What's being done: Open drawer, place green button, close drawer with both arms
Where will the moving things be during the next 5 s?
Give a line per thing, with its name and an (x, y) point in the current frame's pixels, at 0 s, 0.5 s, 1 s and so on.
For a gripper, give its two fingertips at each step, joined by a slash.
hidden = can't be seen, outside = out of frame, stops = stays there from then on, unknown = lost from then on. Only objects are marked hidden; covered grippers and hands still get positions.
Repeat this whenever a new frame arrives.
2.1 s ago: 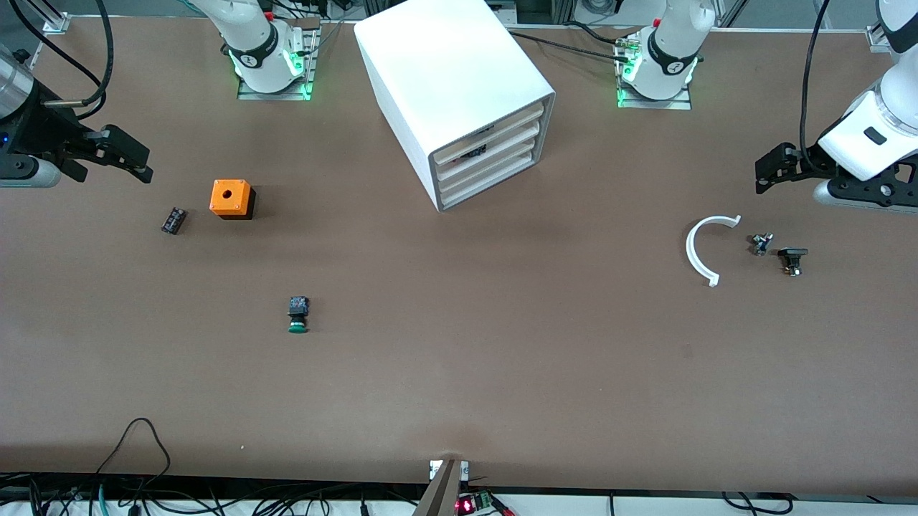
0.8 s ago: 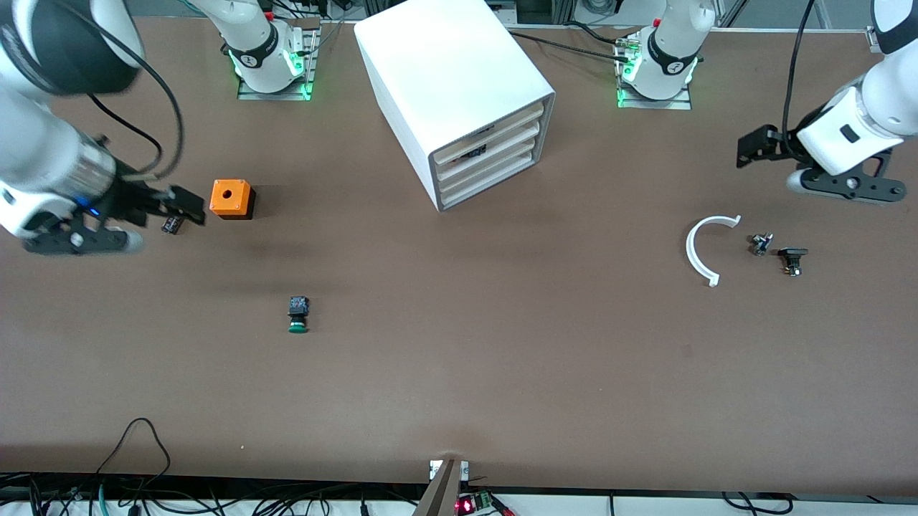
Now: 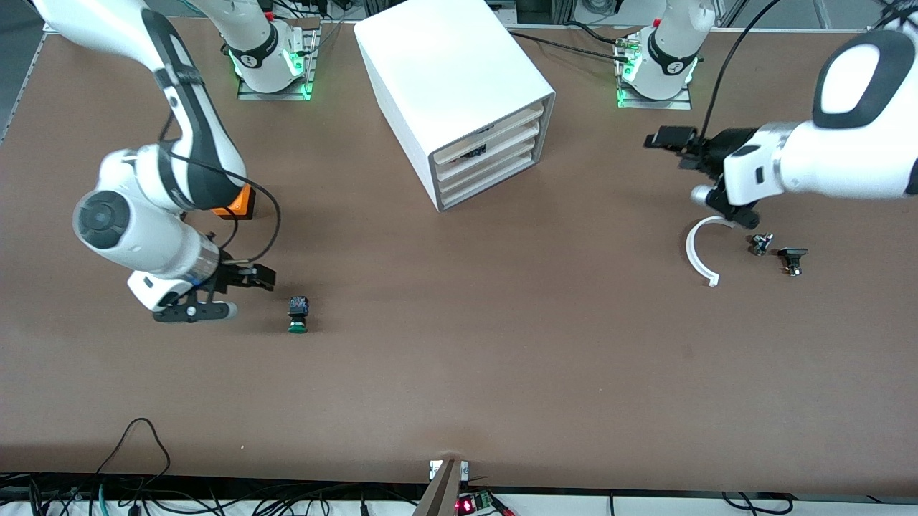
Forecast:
green push button: (298, 314) (298, 314) (298, 314) (298, 314) (298, 314) (298, 317) (291, 320) (283, 322) (302, 305) (341, 288) (400, 259)
white drawer: (468, 142) (468, 142) (468, 142) (468, 142) (468, 142) (468, 142) (468, 143) (469, 144) (492, 173) (505, 189) (508, 192)
robot's left gripper: (647, 142)/(679, 162) (590, 170)/(610, 192) (561, 179)/(569, 196) (536, 168)/(538, 182) (522, 157)/(523, 169) (513, 151)/(513, 162) (508, 148)/(508, 154) (511, 157)/(511, 159) (535, 188)/(535, 190) (552, 209)/(553, 211) (567, 215)/(570, 224)
robot's right gripper: (226, 289)/(269, 287) (268, 301)/(307, 297) (277, 301)/(314, 297) (282, 302)/(313, 299) (291, 303)/(307, 302) (290, 307)/(306, 305) (287, 312)/(303, 310) (274, 307)/(292, 307) (301, 283)/(318, 291) (351, 267)/(364, 280) (405, 245)/(417, 259)

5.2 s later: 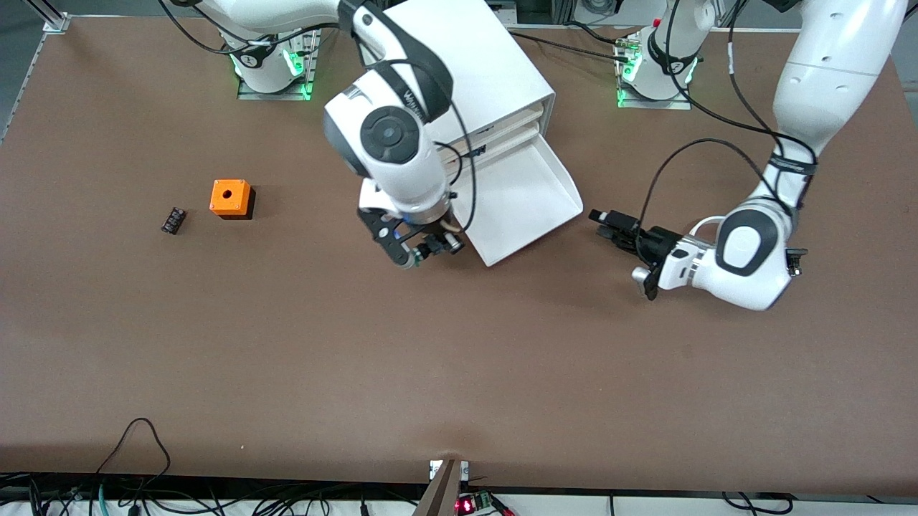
green push button: (430, 245) (493, 220) (516, 218) (518, 224) (518, 226) (518, 226) (518, 226) (518, 226) (518, 226) (515, 222) (503, 206)
white drawer: (509, 193) (509, 193) (509, 193) (509, 193) (509, 193) (509, 193) (509, 193) (509, 193) (509, 193) (506, 190) (494, 175)
robot's left gripper: (588, 214)/(594, 228) (630, 213)/(657, 224) (666, 220)/(708, 231) (693, 251)/(740, 262) (691, 258)/(738, 263) (678, 274)/(724, 266) (627, 289)/(667, 275) (574, 283)/(609, 267) (547, 267)/(581, 251) (528, 250)/(561, 236) (511, 230)/(545, 218)
robot's right gripper: (437, 232)/(449, 247) (505, 204)/(514, 218) (526, 209)/(535, 223) (528, 214)/(535, 227) (522, 207)/(538, 238) (488, 244)/(507, 277) (419, 282)/(453, 304) (341, 302)/(379, 313) (277, 307)/(315, 316) (211, 291)/(253, 295) (153, 242)/(204, 246)

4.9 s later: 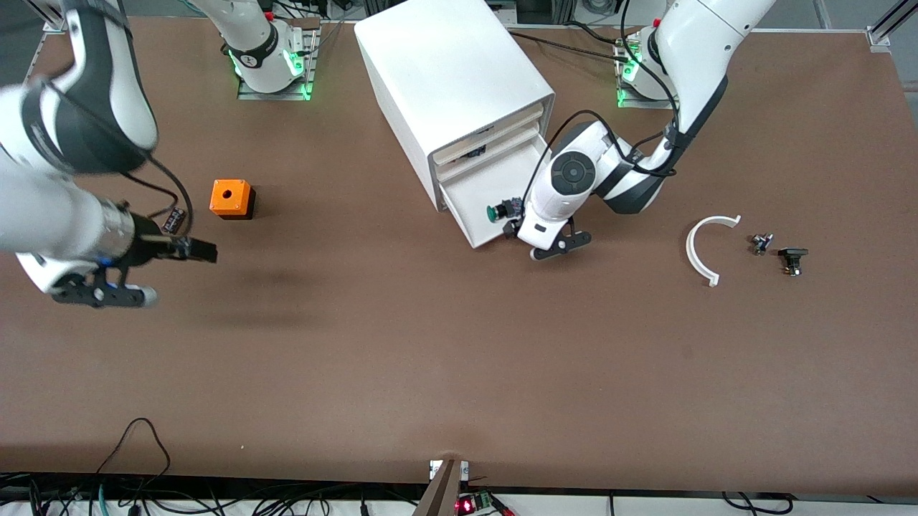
green push button: (505, 209) (495, 193) hidden hidden hidden hidden hidden hidden hidden hidden hidden
white drawer: (496, 178) (486, 163) (480, 156) (473, 148) (468, 142) stops
robot's left gripper: (515, 235)/(549, 223) (507, 214)/(541, 203) (501, 204)/(536, 193) (491, 191)/(525, 181) (483, 181)/(517, 170) (481, 179)/(515, 167) (495, 195)/(530, 181) (543, 215)/(585, 204) (607, 226)/(655, 226) (711, 226)/(765, 233) (774, 189)/(835, 192)
robot's right gripper: (164, 254)/(213, 258) (110, 199)/(165, 204) (93, 177)/(148, 183) (93, 171)/(148, 177) (84, 180)/(139, 187) (80, 175)/(137, 181) (75, 165)/(133, 170) (73, 165)/(132, 170) (75, 166)/(134, 169) stops

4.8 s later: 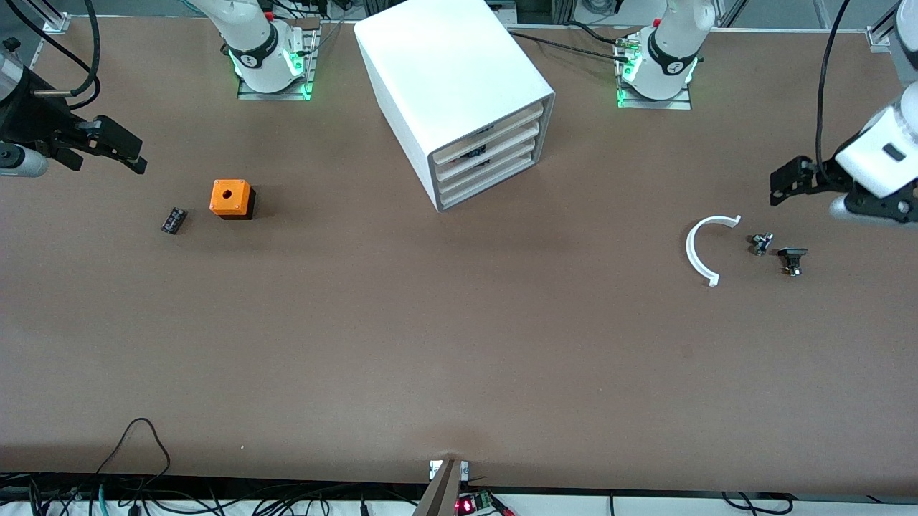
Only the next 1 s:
robot's left gripper: (773, 200)/(833, 208) (764, 184)/(824, 187) (761, 184)/(821, 187)

